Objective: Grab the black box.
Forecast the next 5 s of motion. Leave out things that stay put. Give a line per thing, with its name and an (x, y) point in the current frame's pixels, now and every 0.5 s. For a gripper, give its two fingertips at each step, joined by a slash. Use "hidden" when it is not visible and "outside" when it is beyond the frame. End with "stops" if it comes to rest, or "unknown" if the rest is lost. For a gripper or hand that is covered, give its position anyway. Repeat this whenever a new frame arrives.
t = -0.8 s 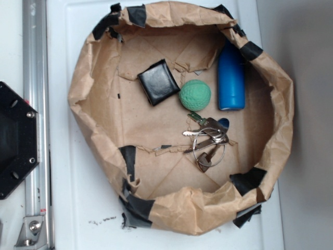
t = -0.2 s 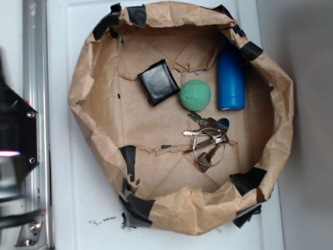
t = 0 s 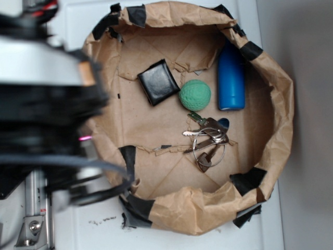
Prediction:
black box: (159, 82) (159, 82) (159, 82) (159, 82) (159, 82) (159, 82) (159, 84) (162, 88) (168, 107) (169, 123) (165, 129)
green ball: (195, 95) (195, 95) hidden (195, 95) (195, 95) (195, 95) (195, 95) (196, 96) (200, 103) hidden hidden
robot gripper: (89, 156)/(65, 99) (189, 126)/(161, 69) (204, 120)/(175, 64) (194, 120)/(166, 66) (176, 114)/(152, 65) (171, 108)/(149, 63) (169, 105)/(149, 64) (174, 108)/(153, 70) (179, 124)/(160, 90) (179, 141)/(160, 106) (176, 147)/(157, 112)

